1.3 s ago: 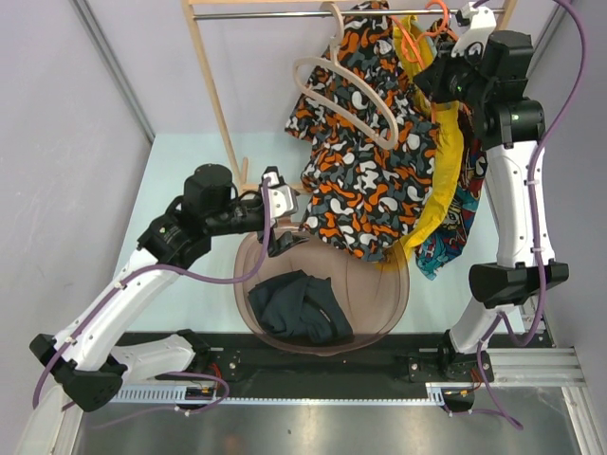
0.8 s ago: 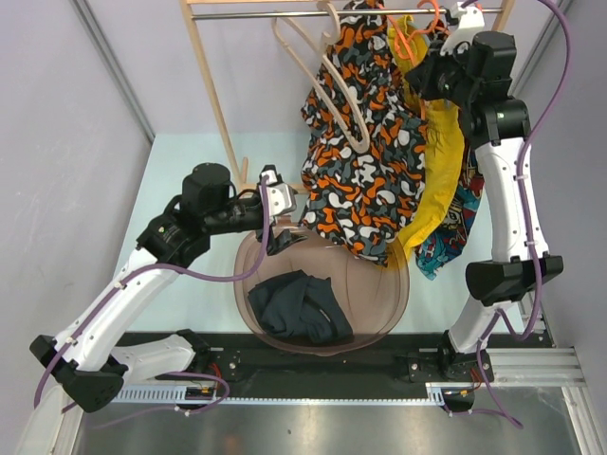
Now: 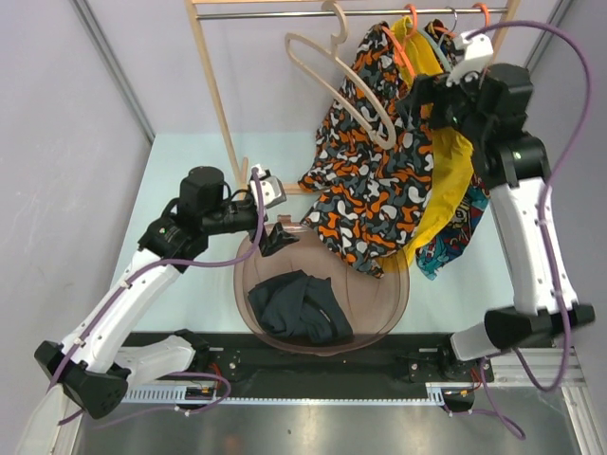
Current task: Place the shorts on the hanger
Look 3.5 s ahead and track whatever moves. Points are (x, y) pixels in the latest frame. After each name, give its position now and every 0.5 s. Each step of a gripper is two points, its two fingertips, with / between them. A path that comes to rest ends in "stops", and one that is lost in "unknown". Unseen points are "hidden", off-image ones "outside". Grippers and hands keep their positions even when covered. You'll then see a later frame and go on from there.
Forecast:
orange camouflage shorts: (372, 163) (368, 163) (368, 161) (370, 152) (377, 136) (380, 133) (379, 140) (379, 140)
robot's left gripper: (287, 201)/(299, 237) (278, 197)/(294, 229) (272, 199)/(288, 231) (265, 213)/(281, 246) (264, 212)/(280, 243) (254, 208)/(272, 236) (248, 224)/(266, 249) (226, 221)/(252, 243)
robot's right gripper: (398, 103)/(436, 93) (404, 204)/(435, 171) (367, 283)/(363, 245) (359, 261)/(354, 242) (373, 177)/(373, 177) (378, 205)/(382, 176) (384, 256)/(391, 217) (391, 283)/(405, 244)

